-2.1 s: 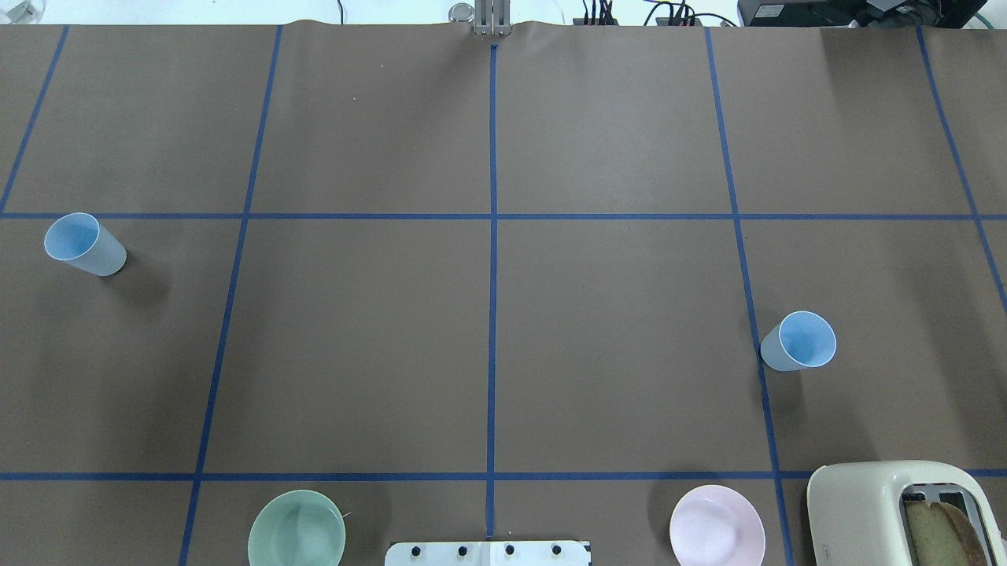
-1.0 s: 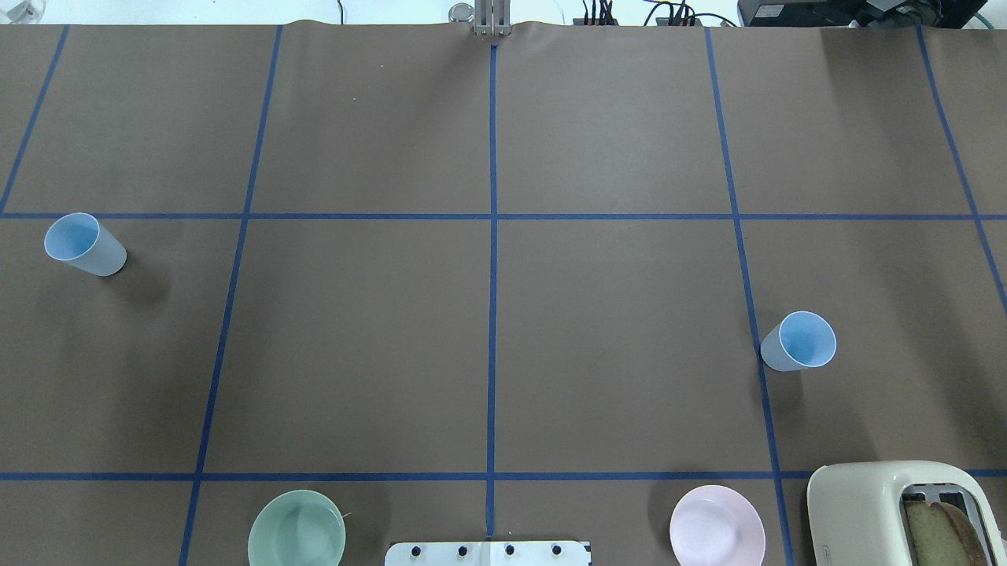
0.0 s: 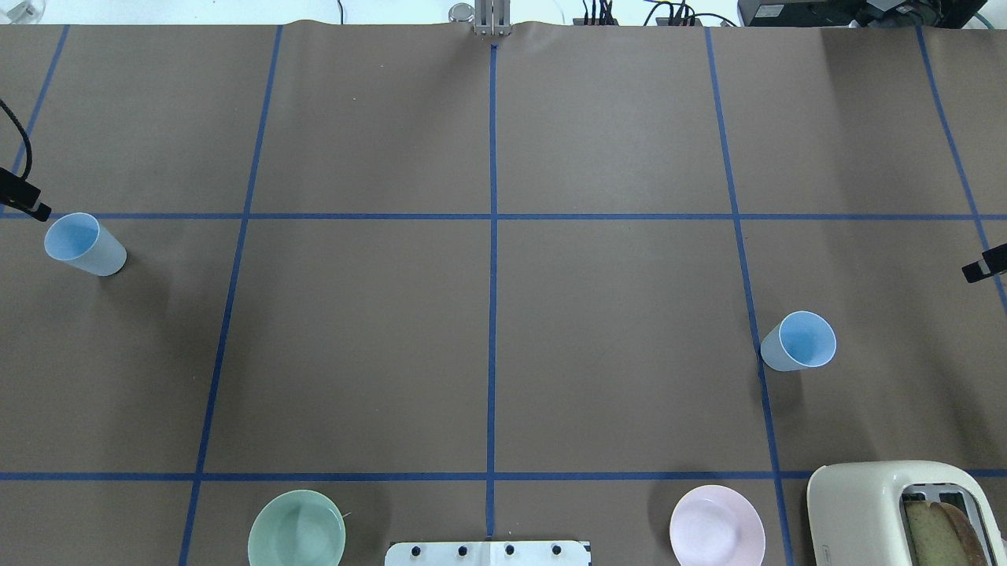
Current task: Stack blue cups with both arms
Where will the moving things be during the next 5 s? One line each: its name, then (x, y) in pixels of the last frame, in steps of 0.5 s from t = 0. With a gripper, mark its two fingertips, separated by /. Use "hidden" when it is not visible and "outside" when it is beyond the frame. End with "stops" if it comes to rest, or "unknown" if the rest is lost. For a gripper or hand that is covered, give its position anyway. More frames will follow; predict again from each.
light blue cup: (85, 245) (85, 245) (85, 245) (91, 243) (107, 232) (169, 210) (255, 208) (329, 230) (384, 246) (403, 253) (435, 257)
light blue cup: (799, 341) (799, 341) (799, 341) (799, 341) (799, 341) (799, 341) (799, 341) (799, 341) (799, 342) (798, 339) (781, 309)
robot's left gripper: outside/(45, 215) (19, 212)/(69, 218) (39, 227)/(80, 233) (51, 236)/(79, 239) (81, 234)/(82, 234) (129, 199)/(131, 199) (238, 209)/(239, 209) (317, 233)/(319, 233) (356, 251)/(357, 251) (376, 259)/(377, 258) (410, 261)/(411, 261)
robot's right gripper: (968, 275)/outside (953, 284)/(1001, 274) (940, 290)/(987, 278) (909, 304)/(954, 287) (875, 312)/(920, 295) (837, 325)/(885, 309) (817, 337)/(864, 320) (811, 346)/(853, 331) (814, 344)/(836, 336) (816, 335)/(818, 335) (805, 307)/(806, 306)

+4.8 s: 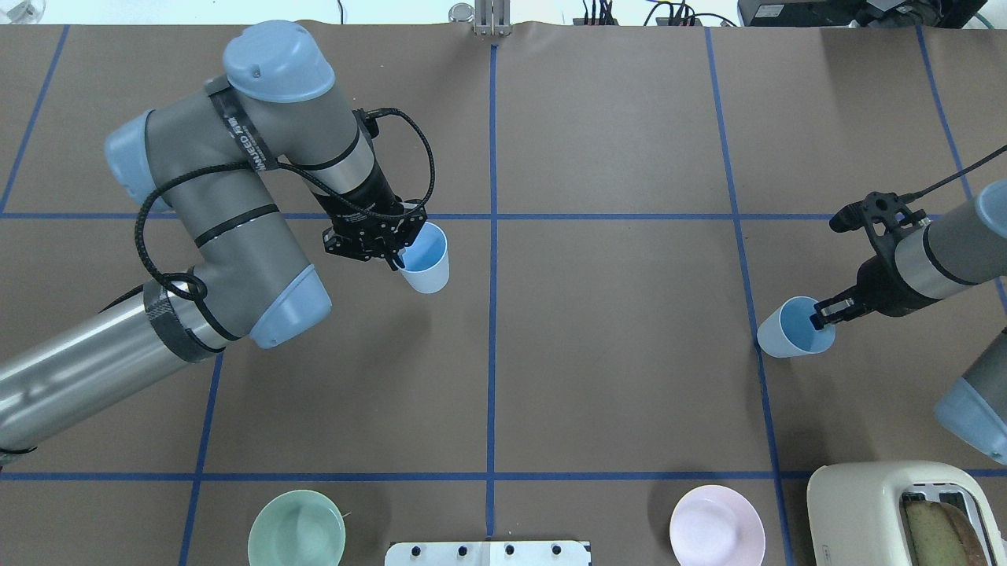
light blue cup: (423, 258) (454, 256) (475, 261) (487, 267) (493, 271) stops
light blue cup: (796, 327) (755, 280) (713, 247) (701, 239) (693, 233) (661, 230) (599, 228) (539, 229) (502, 234) (495, 242) (493, 249)
robot's left gripper: (396, 263)/(398, 262) (429, 261)/(431, 260) (450, 266)/(451, 265) (463, 272)/(464, 271) (470, 273)/(474, 272) (443, 261)/(487, 247) (354, 227)/(412, 211) (265, 209)/(323, 203) (217, 208)/(273, 207) stops
robot's right gripper: (814, 322)/(815, 321) (776, 277)/(778, 276) (735, 244)/(736, 243) (720, 234)/(722, 234) (717, 232)/(718, 232) (695, 224)/(697, 224) (633, 218)/(635, 218) (568, 230)/(570, 230) (528, 234)/(530, 234) (519, 239)/(521, 239) (519, 248)/(520, 248)

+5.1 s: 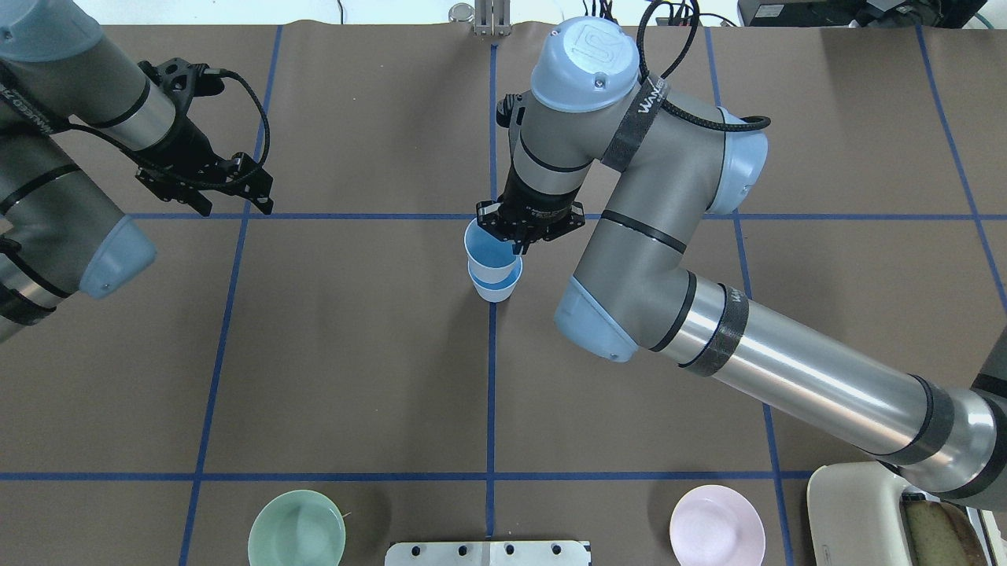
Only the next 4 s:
robot's left gripper: (212, 209)/(268, 208) (212, 209)/(268, 209) (211, 209)/(268, 208) (212, 209)/(268, 208) (196, 190)/(252, 189) (136, 160)/(191, 168) (30, 151)/(81, 164) outside outside
robot's right gripper: (519, 249)/(520, 249) (519, 248)/(521, 248) (517, 248)/(524, 248) (509, 243)/(529, 243) (555, 188)/(611, 189) (647, 139)/(711, 143) (780, 114)/(844, 108) (949, 138)/outside outside

